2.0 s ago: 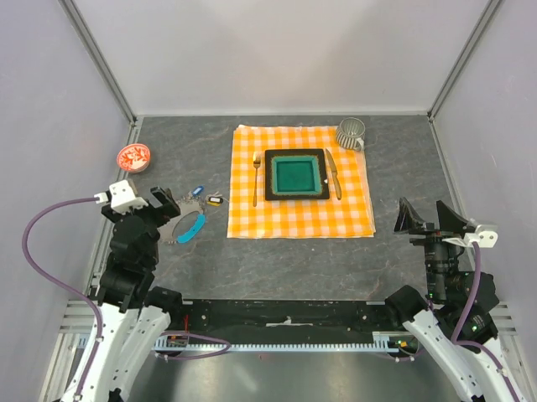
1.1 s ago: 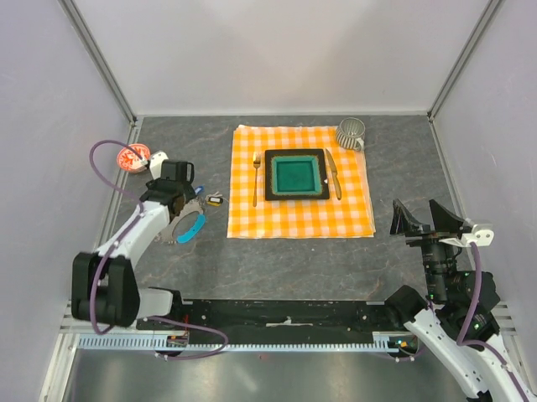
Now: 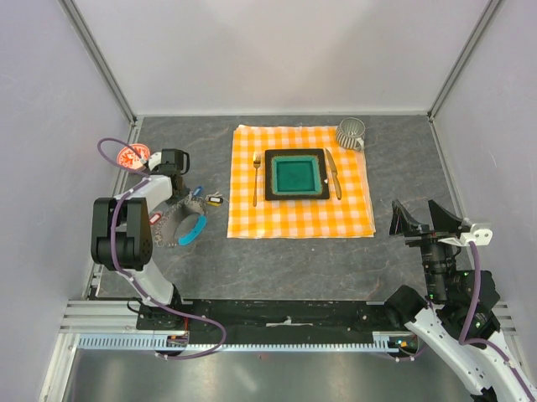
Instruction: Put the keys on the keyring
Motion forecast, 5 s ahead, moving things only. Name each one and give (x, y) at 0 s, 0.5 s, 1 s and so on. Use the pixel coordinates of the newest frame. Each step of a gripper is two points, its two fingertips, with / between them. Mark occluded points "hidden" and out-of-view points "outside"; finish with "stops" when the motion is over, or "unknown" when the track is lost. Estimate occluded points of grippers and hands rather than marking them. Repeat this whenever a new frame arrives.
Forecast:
large metal keyring with blue handle: (181, 223) (184, 225) (184, 226) (184, 225) (182, 222) (177, 218) (177, 224) (189, 227) (191, 236) (189, 240) (189, 240)
robot's left gripper: (173, 202)/(179, 198) (177, 205)/(181, 202) (178, 211)/(185, 206) (180, 209)/(184, 206) (177, 203)/(177, 203) (165, 188)/(165, 188) (167, 196)/(167, 196) (199, 213)/(199, 213) (205, 229)/(205, 229) (199, 218)/(206, 222) (205, 222)/(210, 227)
robot's right gripper: (396, 199)/(429, 199) (396, 199)/(429, 199) (396, 199)/(429, 199) (396, 199)/(429, 199) (394, 200)/(427, 198) (391, 201)/(423, 198) (379, 200)/(411, 196) (375, 202)/(407, 196) (380, 204)/(412, 198) stops

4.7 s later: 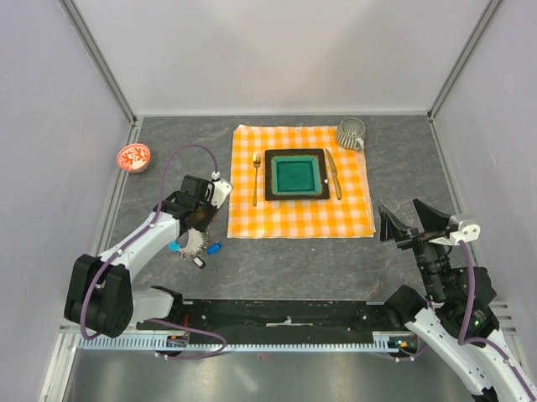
large metal keyring with blue handle: (189, 240) (189, 240) (189, 240) (190, 240) (205, 239) (230, 239) (255, 238) (260, 243) (263, 248) (266, 253) (263, 258)
robot's left gripper: (201, 220)/(206, 223) (205, 227)/(211, 232) (203, 231)/(208, 236) (206, 231)/(206, 231) (205, 220)/(205, 220) (219, 215)/(219, 215) (247, 228)/(247, 228) (259, 236)/(259, 236) (261, 239)/(261, 239) (260, 244)/(260, 244) (258, 247)/(258, 247)
robot's right gripper: (382, 204)/(413, 198) (382, 204)/(413, 198) (382, 204)/(414, 198) (383, 204)/(415, 198) (367, 206)/(397, 196) (306, 214)/(326, 194) (285, 229)/(296, 203) (277, 242)/(281, 219) (268, 244)/(269, 236) (264, 245)/(264, 241) (261, 248)/(261, 245)

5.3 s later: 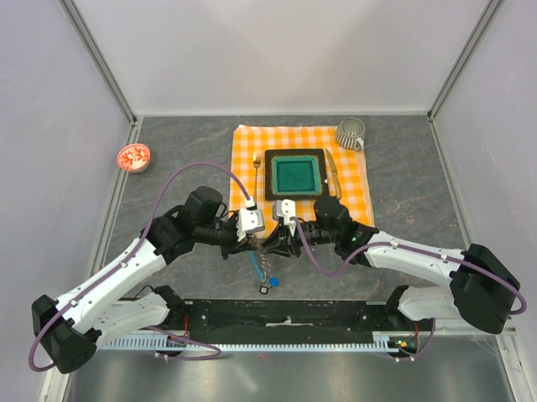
large metal keyring with blue handle: (260, 260) (261, 262) (260, 263) (263, 258) (270, 249) (275, 245) (275, 245) (278, 249) (278, 249) (274, 247) (268, 249)
robot's left gripper: (257, 248)/(257, 248) (258, 250)/(258, 250) (258, 250)/(258, 250) (257, 248)/(257, 249) (252, 230)/(255, 238) (262, 226)/(266, 236) (268, 227)/(271, 237) (274, 233)/(275, 237) (274, 237)/(274, 237) (272, 236)/(272, 236) (267, 239)/(267, 239)
robot's right gripper: (261, 251)/(261, 246) (257, 252)/(257, 245) (259, 251)/(259, 248) (259, 249)/(259, 249) (269, 236)/(269, 236) (276, 230)/(276, 230) (277, 231)/(277, 231) (276, 234)/(276, 234) (276, 234)/(276, 234) (282, 234)/(295, 211) (329, 191)/(358, 187)

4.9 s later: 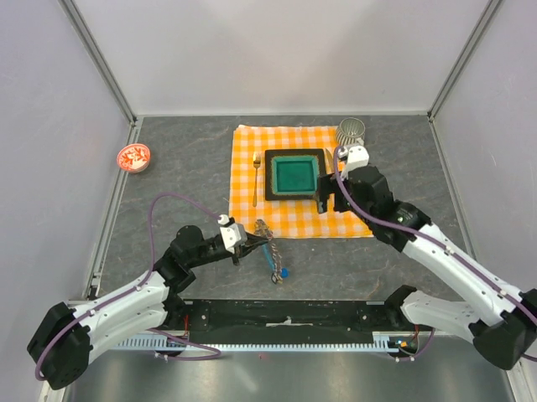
small metal key: (410, 219) (410, 219) (410, 219) (410, 220) (411, 221) (411, 223) (410, 221) (406, 217) (385, 204) (354, 204) (317, 232)
robot's right gripper: (319, 193)/(347, 186) (391, 195)/(414, 201) (406, 215)/(422, 217) (410, 218)/(415, 219) (409, 220)/(414, 220) (411, 218)/(415, 218) (411, 217)/(414, 217) (411, 216)/(411, 216) (388, 193)/(388, 193) (353, 198)/(353, 198) (316, 228)/(316, 228)

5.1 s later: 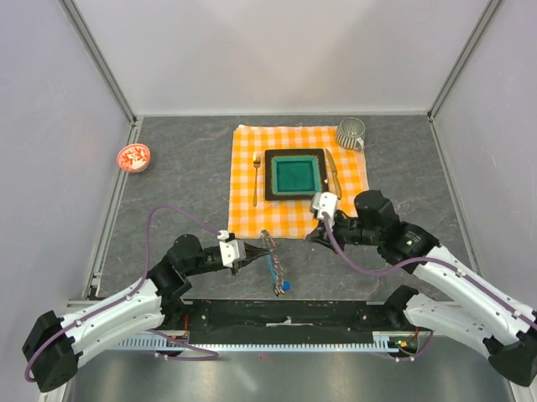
large metal keyring with blue handle: (273, 262) (273, 263) (274, 263) (280, 257) (274, 251) (274, 251) (276, 253) stops
small metal key: (307, 240) (295, 248) (284, 255) (292, 246) stops
robot's left gripper: (269, 251)/(269, 251) (270, 254)/(270, 254) (271, 254)/(271, 254) (276, 247)/(276, 247) (273, 240)/(273, 240) (273, 244)/(273, 244) stops
robot's right gripper: (307, 238)/(307, 238) (293, 249)/(293, 249) (289, 254)/(289, 254) (295, 244)/(295, 244) (296, 243)/(296, 243) (291, 245)/(291, 245) stops

